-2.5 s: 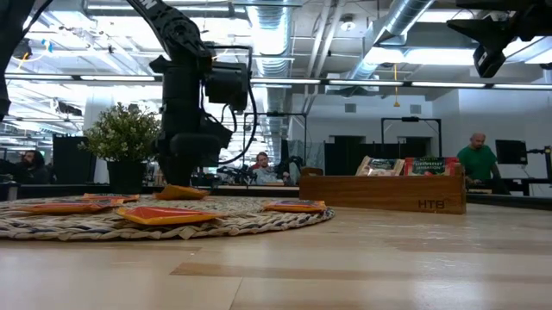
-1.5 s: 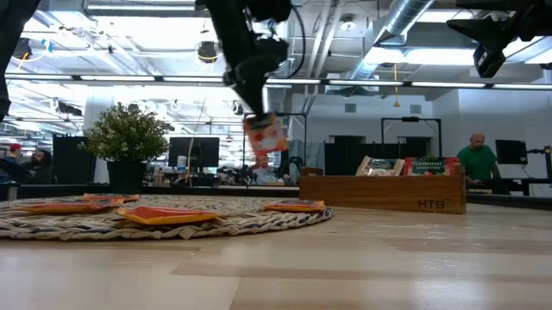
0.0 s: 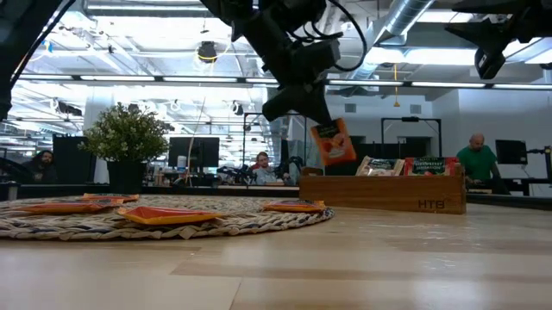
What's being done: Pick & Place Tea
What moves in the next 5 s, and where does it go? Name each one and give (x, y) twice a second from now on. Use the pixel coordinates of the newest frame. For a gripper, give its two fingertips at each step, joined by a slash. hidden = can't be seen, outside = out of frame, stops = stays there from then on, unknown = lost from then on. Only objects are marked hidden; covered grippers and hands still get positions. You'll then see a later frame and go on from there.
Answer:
orange tea packet: (333, 142) (330, 150) (327, 158) (329, 159) (330, 160) hidden hidden hidden hidden hidden hidden
robot's left gripper: (330, 122)/(330, 122) (330, 140)/(330, 140) (325, 140)/(325, 140) (329, 140)/(329, 140) (329, 142)/(329, 142) (331, 142)/(331, 142) (329, 142)/(327, 145) (289, 129)/(288, 132) (182, 146)/(180, 145) (114, 164)/(113, 163) (122, 172)/(123, 171)

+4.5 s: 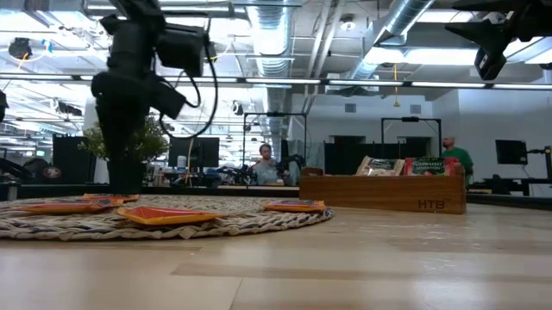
orange tea packet: (110, 198) (110, 198) (110, 198) (107, 196) (101, 195) (114, 189) (183, 133) (256, 78) (274, 68) (277, 67) (278, 66)
robot's left gripper: (114, 164)/(113, 163) (122, 172)/(123, 171) (113, 184)/(112, 186) (108, 198)/(108, 200) (97, 205)/(97, 206) (122, 191)/(122, 191) (173, 136)/(173, 136) (264, 69)/(264, 69) (275, 64)/(275, 64) stops
robot's right gripper: (450, 9)/(444, 26) (447, 14)/(442, 30) (447, 16)/(442, 31) (447, 16)/(442, 32) (447, 17)/(442, 33) (447, 17)/(442, 33) (444, 2)/(438, 19) (387, 18)/(386, 34) (312, 30)/(318, 52) (284, 40)/(292, 60) (284, 47)/(292, 64)

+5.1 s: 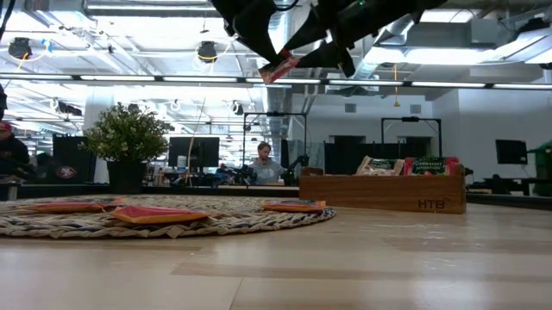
orange tea packet: (279, 66) (284, 65) (288, 66) (295, 77) (309, 92) (329, 105) (323, 130) (328, 147) (330, 154) stops
robot's left gripper: (277, 61)/(277, 61) (280, 59)/(280, 59) (283, 57)/(283, 57) (278, 58)/(278, 58) (216, 95)/(216, 95) (182, 111)/(182, 111) (180, 96)/(180, 96) stops
robot's right gripper: (285, 49)/(293, 65) (286, 53)/(292, 63) (290, 59)/(290, 60) (292, 61)/(292, 61) (309, 82)/(309, 82) (332, 89)/(332, 89) (328, 119)/(328, 119) (338, 129)/(338, 129) (335, 135)/(335, 135) stops

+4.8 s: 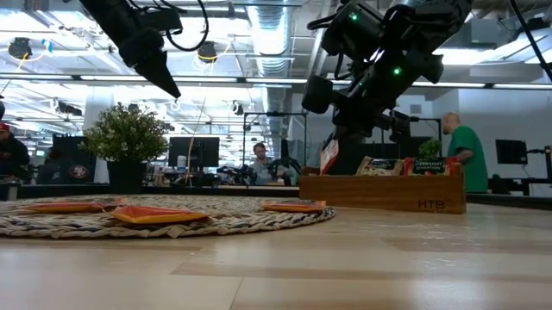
orange tea packet: (329, 156) (331, 163) (329, 174) (330, 174) (332, 171) (338, 182) stops
robot's left gripper: (180, 96)/(180, 96) (182, 95)/(182, 95) (182, 95)/(182, 95) (182, 95)/(182, 95) (182, 95)/(182, 95) (183, 94)/(183, 94) (182, 95)/(182, 95) (177, 98)/(177, 98) (170, 104)/(170, 104) (159, 120)/(159, 120) (160, 119)/(160, 119)
robot's right gripper: (333, 138)/(333, 138) (335, 148)/(335, 148) (331, 154)/(331, 154) (331, 155)/(331, 155) (326, 157)/(337, 160) (337, 137)/(347, 139) (322, 77)/(330, 80) (306, 41)/(310, 52) (324, 102)/(326, 112) (306, 155)/(308, 158) (302, 169)/(303, 171)

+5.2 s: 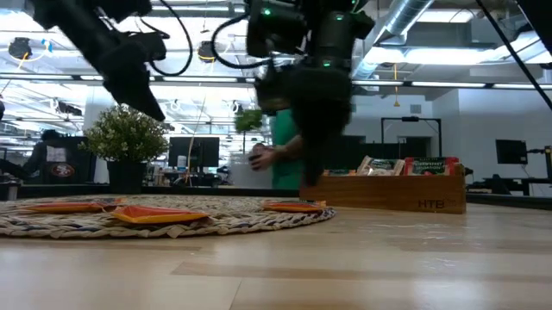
orange tea packet: (295, 207) (295, 207) (295, 207) (298, 206) (300, 198) (301, 182) (318, 164) (328, 160) (334, 166) (334, 171) (331, 174)
robot's left gripper: (165, 119)/(165, 119) (152, 94)/(152, 94) (151, 94)/(151, 94) (151, 93)/(151, 93) (151, 93)/(151, 93) (152, 92)/(152, 92) (153, 90)/(153, 90) stops
robot's right gripper: (308, 181)/(309, 183) (299, 186)/(300, 188) (301, 190)/(302, 192) (322, 208)/(322, 209) (322, 209)/(322, 209) (319, 148)/(319, 148) (330, 144)/(330, 144) (340, 145)/(340, 145) (342, 146)/(342, 146) (347, 162)/(347, 162) (341, 163)/(341, 163)

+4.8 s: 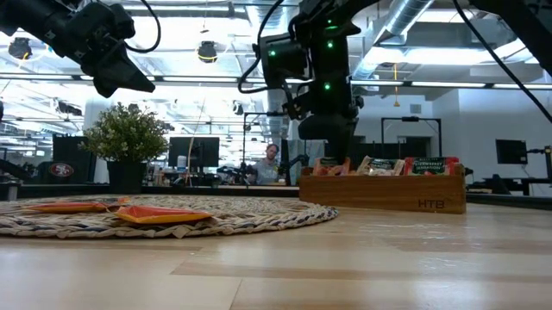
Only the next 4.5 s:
robot's left gripper: (154, 89)/(154, 89) (155, 88)/(155, 88) (155, 88)/(155, 88) (155, 86)/(155, 86) (152, 85)/(152, 85) (133, 103)/(133, 103) (132, 93)/(132, 93) (96, 149)/(96, 149) (94, 163)/(94, 163) (94, 183)/(94, 183)
robot's right gripper: (341, 163)/(341, 163) (341, 165)/(343, 162) (347, 142)/(351, 134) (322, 50)/(326, 52) outside outside/(247, 7) (244, 23)/(240, 34) (244, 25)/(243, 37) (262, 1)/(261, 14) outside/(280, 11)

